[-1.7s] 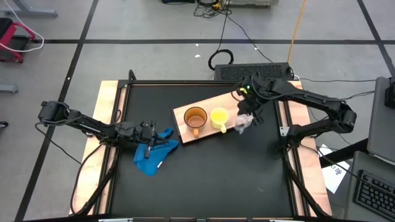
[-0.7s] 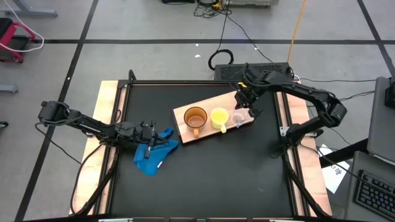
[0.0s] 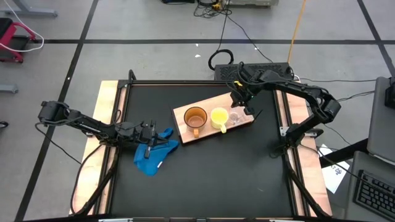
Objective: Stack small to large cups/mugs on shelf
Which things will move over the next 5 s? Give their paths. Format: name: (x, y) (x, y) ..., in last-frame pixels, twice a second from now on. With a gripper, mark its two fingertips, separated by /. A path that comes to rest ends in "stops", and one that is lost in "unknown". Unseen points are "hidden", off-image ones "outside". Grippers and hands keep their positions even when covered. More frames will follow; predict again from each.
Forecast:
right gripper: (231, 108)/(235, 110) (231, 107)/(236, 108) (230, 106)/(237, 107) (231, 105)/(238, 106) (232, 102)/(238, 104) (233, 94)/(233, 99) (237, 103)/(238, 109) (236, 111)/(242, 116) (235, 113)/(242, 119) stops

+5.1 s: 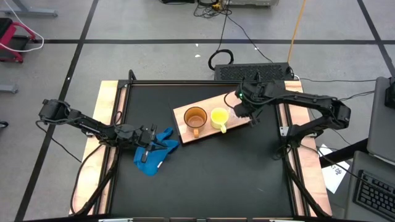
right gripper: (235, 115)/(240, 118) (238, 114)/(243, 117) (237, 115)/(242, 119) (236, 116)/(241, 120) (236, 117)/(241, 121) (238, 116)/(243, 119) (232, 120)/(235, 121) (230, 125)/(232, 127) stops

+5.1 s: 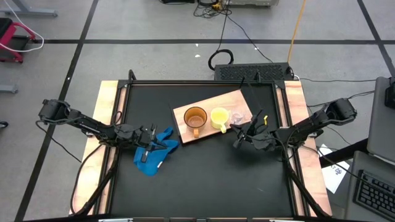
left gripper: (167, 147)/(167, 149) (167, 147)/(166, 149) (166, 151)/(165, 153) (166, 152)/(165, 153) (166, 152)/(165, 154) (166, 153)/(165, 154) stops
right gripper: (230, 125)/(232, 127) (229, 124)/(231, 126) (230, 124)/(232, 126) (231, 123)/(234, 125) (233, 123)/(235, 125) (234, 123)/(237, 124) (236, 121)/(238, 123) (237, 120)/(240, 121) (237, 119)/(239, 121) (231, 121)/(233, 124) (236, 110)/(238, 112)

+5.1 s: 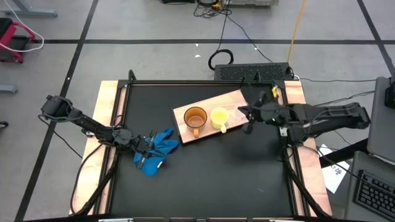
right gripper: (237, 107)/(239, 110) (238, 109)/(241, 112) (239, 103)/(242, 107) (239, 104)/(244, 107) (241, 105)/(245, 108) (239, 106)/(244, 109) (239, 106)/(244, 108) (239, 105)/(244, 108) (241, 106)/(245, 109) (242, 108)/(247, 111) (242, 110)/(247, 113)

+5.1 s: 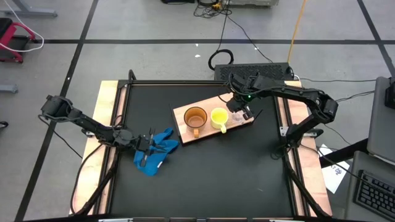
right gripper: (243, 110)/(247, 113) (241, 111)/(246, 113) (239, 111)/(244, 113) (240, 110)/(244, 113) (240, 109)/(245, 112) (232, 114)/(237, 117) (213, 128)/(219, 132) (199, 139)/(202, 144) (193, 139)/(197, 144) (190, 139)/(194, 143) (191, 137)/(195, 141)

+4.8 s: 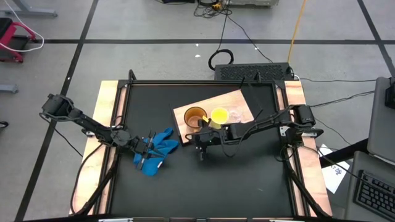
right gripper: (190, 139)/(194, 142) (193, 134)/(196, 139) (194, 133)/(197, 138) (202, 121)/(206, 125) (207, 110)/(210, 113) (204, 101)/(209, 103) (199, 102)/(206, 104) (196, 120)/(203, 120) (198, 124)/(204, 125) stops

